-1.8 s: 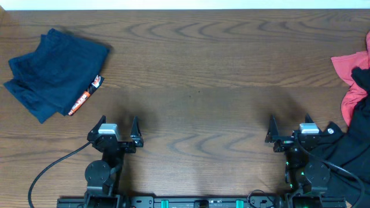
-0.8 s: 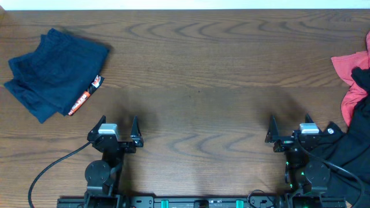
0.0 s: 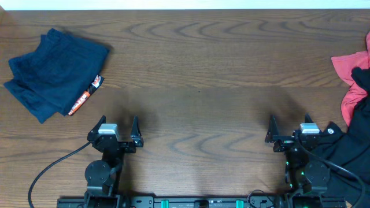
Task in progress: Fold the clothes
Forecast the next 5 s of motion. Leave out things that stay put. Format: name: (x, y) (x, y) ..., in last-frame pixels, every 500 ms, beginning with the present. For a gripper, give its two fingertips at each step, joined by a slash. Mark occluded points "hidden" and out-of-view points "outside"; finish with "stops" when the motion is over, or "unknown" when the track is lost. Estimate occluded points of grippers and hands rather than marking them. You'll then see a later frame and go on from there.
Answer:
black t-shirt: (354, 147) (354, 147) (354, 147) (352, 144) (350, 142) (343, 128) (320, 99) (282, 93) (274, 94) stops
coral red shirt: (358, 95) (358, 95) (358, 95) (358, 95) (358, 95) (353, 99) (333, 105) (300, 98) (297, 97) stops
robot's left gripper: (106, 117)/(136, 117) (111, 120)/(139, 120) (113, 118)/(141, 115) (120, 120)/(147, 118) (120, 120)/(147, 118) (120, 118)/(147, 116) (120, 118)/(147, 116) (120, 116)/(147, 114) (124, 91)/(151, 91) (164, 92)/(187, 96) (186, 85)/(206, 82)
robot's right gripper: (272, 116)/(304, 115) (270, 120)/(300, 122) (268, 118)/(298, 122) (305, 134)/(331, 152) (318, 149)/(322, 152) (328, 127)/(328, 127) (274, 76)/(274, 76) (194, 58)/(204, 50) (268, 72)/(295, 77) (285, 90)/(317, 99) (284, 91)/(318, 99)

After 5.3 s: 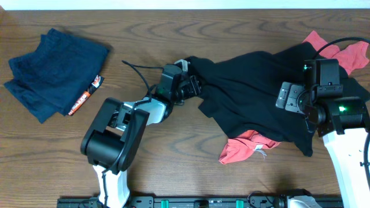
black t-shirt: (273, 94) (272, 91) (226, 56) (213, 63) (235, 70) (246, 75) (212, 68) stops
coral red shirt: (297, 97) (297, 97) (275, 90) (275, 90) (291, 96) (303, 101) (302, 101) (304, 102) (316, 104) (344, 106) (344, 108)
robot's left gripper: (198, 83)/(204, 81) (202, 29)/(202, 29) (141, 13)/(141, 12) (140, 32)/(141, 32) (139, 34)/(140, 33) (140, 35)/(140, 35) (116, 34)/(116, 34) (134, 56)/(134, 56) (136, 53)/(136, 53) (134, 37)/(135, 36) (124, 31)/(149, 25)
robot's right gripper: (284, 93)/(318, 101) (293, 98)/(323, 106) (290, 82)/(317, 90) (271, 99)/(292, 105) (293, 102)/(307, 108) (328, 112)/(347, 127) (336, 92)/(357, 110) (295, 98)/(316, 110) (329, 119)/(329, 119) outside (331, 84)/(344, 93)

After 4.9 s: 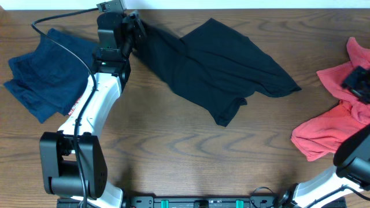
black t-shirt: (212, 67) (211, 67) (206, 70) (200, 76) (193, 82) (190, 84) stops
robot's left gripper: (125, 18)/(139, 14) (164, 83)/(187, 78) (212, 119)/(232, 117) (204, 131)/(205, 131) (145, 122)/(145, 122) (145, 122)/(146, 122) stops
robot's right gripper: (343, 88)/(356, 97) (306, 81)/(321, 87) (305, 84)/(320, 90) (304, 85)/(320, 91) (271, 107)/(286, 112) (233, 137)/(246, 140) (245, 129)/(245, 129) (240, 129)/(252, 134) (234, 113)/(256, 127) (235, 118)/(254, 133) (247, 129)/(247, 129)

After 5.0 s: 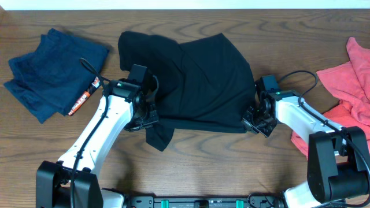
black t-shirt: (190, 84) (207, 88) (228, 92) (228, 92) (227, 90) (226, 80) (228, 93) (229, 95) (229, 95) (226, 92) (223, 81)
robot's left gripper: (147, 124)/(148, 123) (139, 128)/(157, 124) (164, 128)/(181, 125) (189, 144)/(204, 141) (184, 134)/(185, 134) (188, 112)/(189, 112) (194, 157)/(202, 162) (178, 140)/(193, 140) (194, 151)/(199, 150) (173, 137)/(173, 137) (112, 48)/(112, 48)
robot's right gripper: (247, 129)/(247, 129) (298, 120)/(298, 120) (315, 117)/(315, 117) (315, 117)/(315, 117) (314, 118)/(314, 118) (313, 118)/(313, 118) (313, 118)/(313, 118) (313, 118)/(313, 118) (313, 120)/(313, 120) (312, 120)/(312, 120) (339, 89)/(339, 89)

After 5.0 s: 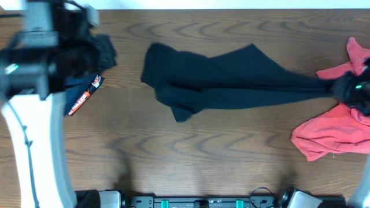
black t-shirt: (223, 81) (269, 98) (264, 99) (264, 100) (265, 100) (264, 95) (263, 90) (220, 91) (234, 81) (225, 1) (228, 57)
robot's left gripper: (112, 48)/(112, 48) (127, 64)/(128, 64) (192, 86)/(206, 88) (223, 107)/(235, 112) (230, 106)/(242, 112) (232, 113)/(233, 113) (196, 61)/(197, 61) (116, 49)/(117, 49) outside outside (156, 80)/(156, 80)
robot's right gripper: (339, 89)/(339, 89) (361, 82)/(361, 82) (347, 90)/(347, 90) (346, 91)/(346, 91) (346, 91)/(346, 91) (348, 93)/(348, 93) (349, 95)/(349, 95) outside (353, 28)/(353, 28) outside (329, 88)/(329, 88)

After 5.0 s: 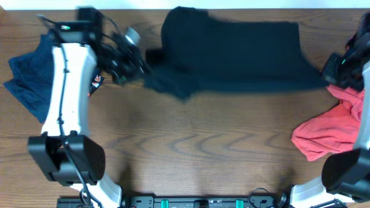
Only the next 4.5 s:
black t-shirt: (228, 57) (226, 87) (225, 86) (224, 84) (224, 84) (224, 84) (220, 86) (207, 91) stops
robot's left gripper: (156, 80)/(156, 80) (152, 142)/(153, 142) (156, 93)/(157, 93) (153, 90)/(164, 84) (141, 106)/(154, 101) (144, 111)/(151, 109) (137, 119)/(138, 118) (122, 133)/(127, 130) (116, 129)/(122, 125) (109, 119)/(125, 111)
robot's right gripper: (329, 88)/(329, 88) (330, 132)/(330, 132) (321, 104)/(321, 104) (311, 93)/(326, 101) (301, 113)/(313, 119) (299, 117)/(309, 123) (304, 126)/(308, 128) (305, 129)/(311, 133) (304, 130)/(312, 135) (302, 132)/(312, 137)

